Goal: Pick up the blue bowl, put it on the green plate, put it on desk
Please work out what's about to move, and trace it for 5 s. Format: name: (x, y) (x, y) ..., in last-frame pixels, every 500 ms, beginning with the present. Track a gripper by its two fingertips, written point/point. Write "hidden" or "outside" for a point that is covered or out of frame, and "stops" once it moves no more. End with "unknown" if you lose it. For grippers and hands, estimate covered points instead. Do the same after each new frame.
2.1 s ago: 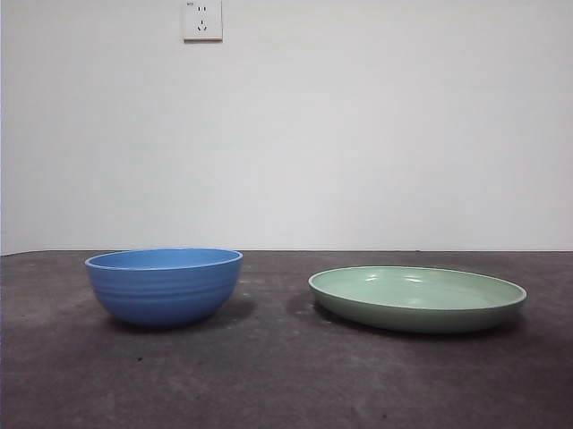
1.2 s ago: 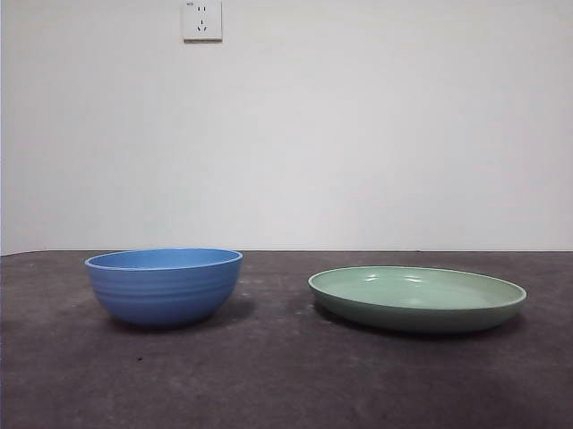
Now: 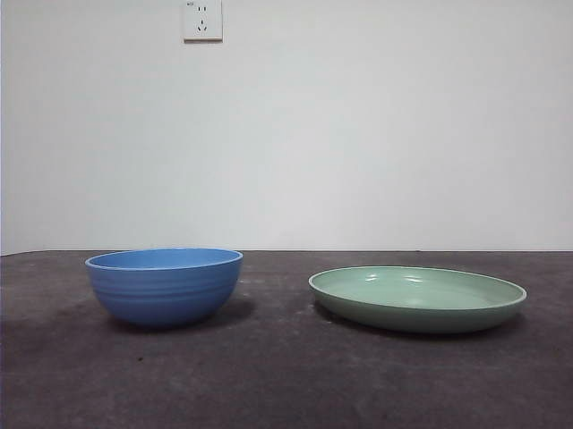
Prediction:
blue bowl: (164, 287) (164, 287) (164, 287) (164, 287) (164, 287) (164, 287) (165, 278) (206, 222) (326, 150) (398, 232) (410, 272)
left gripper: outside outside outside outside (37, 163)/(103, 135) (71, 244)/(134, 230) (88, 270)/(128, 263) (144, 212)/(157, 209) (263, 151)/(274, 146) (335, 229)/(344, 226) (335, 264)/(359, 258)

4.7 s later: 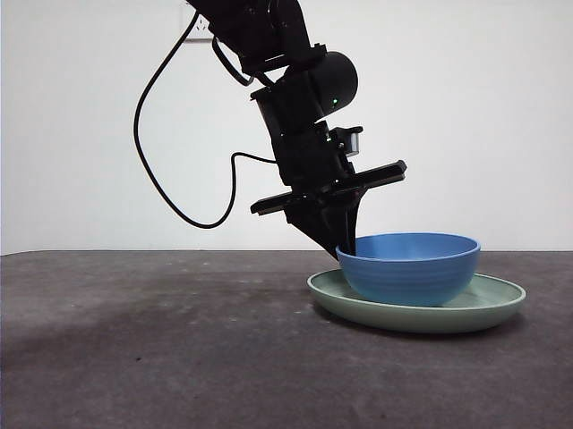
left gripper: (343, 263)/(352, 261) (328, 265)/(364, 255) outside outside (121, 40)/(149, 0) (121, 62)/(150, 13) (121, 68)/(150, 17) stops
right gripper: outside outside outside outside outside outside (543, 124)/(571, 150) (517, 206)/(566, 229) (498, 272)/(542, 289) (495, 295)/(525, 299) (496, 290)/(520, 287)

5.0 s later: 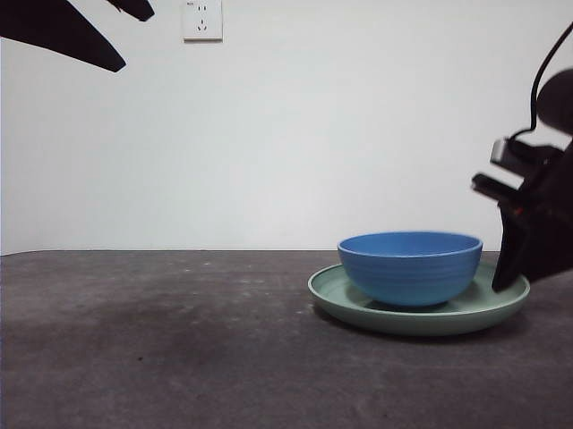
blue bowl: (410, 269) (399, 196) (330, 173) (269, 209) (251, 267) (251, 273) (253, 279) stops
green plate: (418, 297) (407, 223) (333, 201) (273, 237) (255, 296) (255, 301) (256, 308) stops
right gripper: (496, 290)/(520, 286) (481, 215)/(507, 211) (415, 197)/(438, 193) (362, 229)/(382, 226) (346, 286)/(364, 284) (346, 294)/(365, 293) (340, 293)/(369, 307) (364, 223)/(393, 236) (406, 105)/(436, 124) (467, 26)/(493, 64) (471, 17)/(496, 56)

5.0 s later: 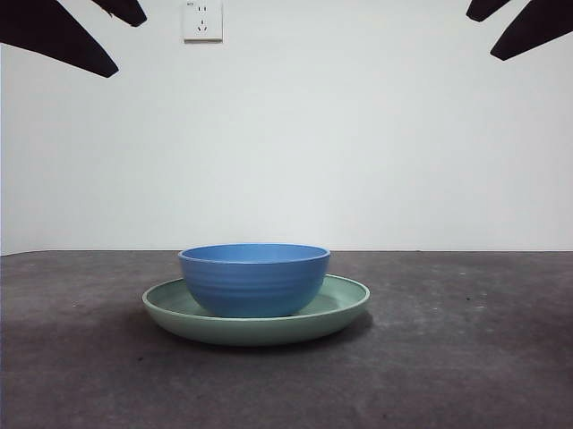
left gripper: (114, 73)/(142, 22) (123, 55)/(131, 44) (123, 55)/(131, 44) (115, 37)/(123, 26) outside outside outside outside outside outside outside
right gripper: (471, 17)/(496, 56) (483, 36)/(492, 46) (483, 36)/(492, 46) (483, 36)/(492, 46) (483, 36)/(492, 46) (483, 36)/(492, 46) (483, 36)/(492, 46) (483, 36)/(492, 46) (483, 36)/(492, 46) (483, 36)/(492, 46) outside

